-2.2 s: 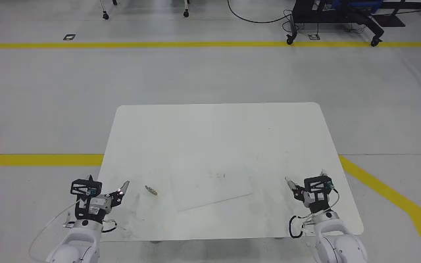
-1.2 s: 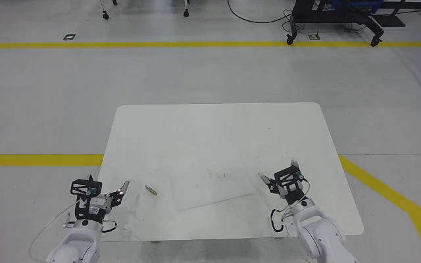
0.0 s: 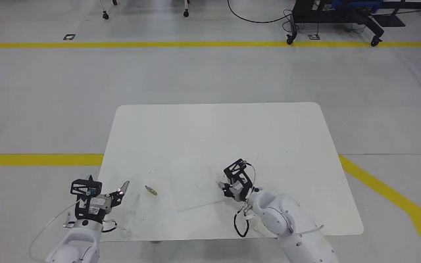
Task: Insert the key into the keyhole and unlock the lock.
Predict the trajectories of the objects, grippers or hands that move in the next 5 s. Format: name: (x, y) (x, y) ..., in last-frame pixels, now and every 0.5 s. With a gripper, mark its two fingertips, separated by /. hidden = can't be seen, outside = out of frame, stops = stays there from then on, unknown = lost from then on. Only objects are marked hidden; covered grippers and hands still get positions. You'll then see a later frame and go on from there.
small silver key: (224, 176) (230, 173) (236, 170) (241, 168) (233, 170) (224, 170) (214, 174) (206, 179) (206, 179) (206, 182) (205, 188)
robot's left gripper: (88, 177)/(131, 183) (88, 177)/(131, 183) (88, 177)/(131, 183) (81, 174)/(127, 180) (169, 179)/(187, 186) (178, 181)/(195, 189) (190, 179)/(192, 176) (201, 175)/(203, 173) (203, 177)/(203, 177) (201, 180)/(201, 180) (204, 186)/(204, 186)
robot's right gripper: (214, 184)/(226, 175) (222, 171)/(222, 171) (233, 167)/(233, 166) (246, 167)/(246, 166) (235, 170)/(235, 170) (234, 169)/(234, 169) (215, 174)/(215, 174) (208, 178)/(207, 178) (209, 176)/(209, 176) (211, 178)/(209, 180) (207, 184)/(206, 185)

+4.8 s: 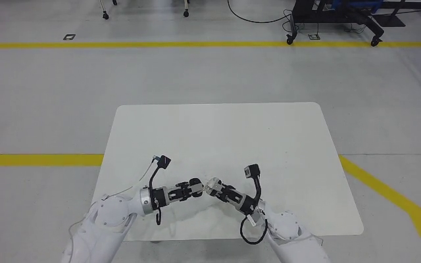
small silver key: (205, 187) (205, 190) (209, 182) (205, 184) (203, 184) (203, 186) (215, 178) (223, 172) stops
robot's left gripper: (204, 185)/(204, 185) (205, 186)/(205, 186) (195, 183)/(199, 185) (199, 182)/(202, 182) (200, 178)/(201, 177) (201, 178)/(202, 177) (173, 176)/(177, 175) (112, 195)/(142, 190) (134, 194)/(161, 177) (142, 192)/(158, 184) (150, 184)/(150, 184)
robot's right gripper: (208, 182)/(208, 183) (205, 188)/(205, 188) (212, 179)/(212, 179) (206, 181)/(206, 181) (205, 183)/(205, 183) (203, 189)/(203, 189) (214, 181)/(214, 181) (224, 175)/(224, 175) stops

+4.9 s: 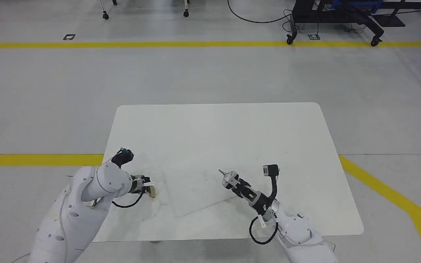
brass padlock: (151, 190) (152, 189) (153, 188) (153, 188) (154, 190) (155, 183) (187, 160) (193, 163) (207, 168) (207, 168) (202, 171)
small silver key: (223, 172) (223, 172) (223, 172) (223, 172) (223, 172) (223, 172) (223, 172) (219, 170) (216, 158) (211, 159) (205, 163)
robot's left gripper: (148, 184)/(149, 184) (150, 182)/(151, 182) (145, 183)/(155, 179) (151, 183)/(153, 182) (148, 190)/(149, 190) (152, 181)/(153, 181) (181, 158)/(181, 158) (188, 163)/(188, 162) (199, 167)/(199, 167) (202, 167)/(202, 167) (203, 169)/(203, 169)
robot's right gripper: (224, 175)/(224, 175) (224, 175)/(224, 175) (224, 175)/(224, 175) (224, 175)/(224, 175) (224, 175)/(224, 175) (224, 175)/(224, 175) (224, 175)/(224, 175) (221, 172)/(221, 172) (218, 160)/(218, 160) (213, 160)/(213, 160) (206, 166)/(206, 166)

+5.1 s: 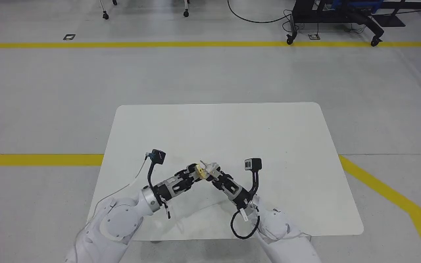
brass padlock: (201, 172) (188, 171) (189, 170) (189, 173) (192, 174) (197, 176) (199, 176) (195, 173) (194, 174) (200, 183) (200, 186)
small silver key: (204, 164) (213, 158) (224, 159) (223, 161) (221, 164) (216, 168) (229, 167) (237, 177) (229, 183) (220, 189) (216, 195)
robot's left gripper: (203, 169)/(203, 169) (196, 165)/(196, 165) (190, 159)/(190, 159) (192, 162)/(192, 162) (197, 173)/(197, 173) (196, 172)/(196, 172) (197, 171)/(197, 171) (194, 169)/(194, 169) (194, 175)/(194, 174) (200, 184)/(200, 184) (199, 185)/(199, 185)
robot's right gripper: (206, 166)/(206, 166) (215, 161)/(215, 161) (226, 163)/(226, 163) (226, 163)/(226, 163) (217, 176)/(217, 175) (218, 172)/(218, 171) (233, 174)/(233, 173) (240, 181)/(240, 180) (230, 187)/(230, 187) (222, 192)/(222, 192) (218, 200)/(218, 200)

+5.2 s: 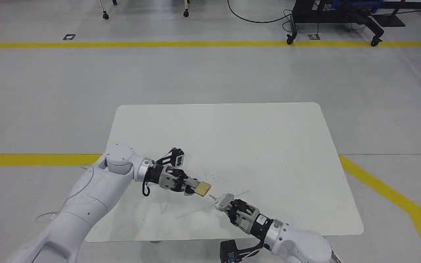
brass padlock: (200, 187) (200, 190) (200, 192) (200, 194) (199, 192) (196, 180) (192, 175) (192, 176) (193, 170) (194, 169) (190, 168)
small silver key: (214, 198) (212, 199) (211, 199) (209, 200) (208, 197) (205, 184) (201, 177) (201, 178) (202, 170) (203, 171) (199, 170)
robot's left gripper: (200, 187)/(200, 186) (200, 189)/(200, 188) (199, 191)/(199, 191) (199, 192)/(199, 192) (199, 193)/(199, 192) (197, 173)/(197, 173) (193, 175)/(193, 175) (189, 171)/(189, 171) (192, 168)/(192, 168) (194, 169)/(194, 168) (187, 162)/(187, 162)
robot's right gripper: (217, 201)/(217, 200) (216, 200)/(216, 200) (215, 201)/(215, 200) (213, 202)/(213, 202) (211, 201)/(211, 201) (212, 206)/(211, 188) (212, 216)/(215, 182) (212, 195)/(222, 175) (213, 172)/(213, 172) (205, 172)/(205, 172) (210, 180)/(212, 177)

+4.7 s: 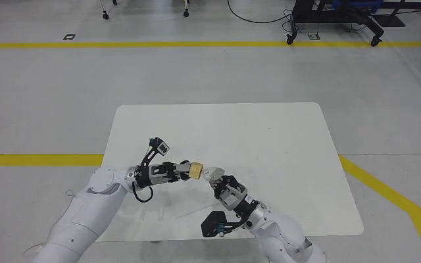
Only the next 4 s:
brass padlock: (193, 170) (187, 166) (191, 175) (193, 182) (194, 183) (192, 181) (193, 179) (201, 180) (208, 181)
small silver key: (203, 172) (197, 168) (200, 179) (202, 188) (203, 189) (202, 185) (203, 183) (209, 184) (214, 186)
robot's left gripper: (193, 167)/(193, 167) (187, 163)/(187, 163) (193, 176)/(193, 176) (193, 178)/(193, 178) (194, 179)/(194, 179) (193, 178)/(193, 178) (190, 176)/(190, 176) (198, 176)/(198, 176) (202, 180)/(212, 175)
robot's right gripper: (205, 172)/(205, 172) (210, 198)/(213, 182) (204, 195)/(206, 180) (203, 190)/(203, 189) (203, 193)/(204, 192) (205, 193)/(205, 193) (211, 196)/(223, 164) (213, 206)/(232, 164) (213, 206)/(232, 164)

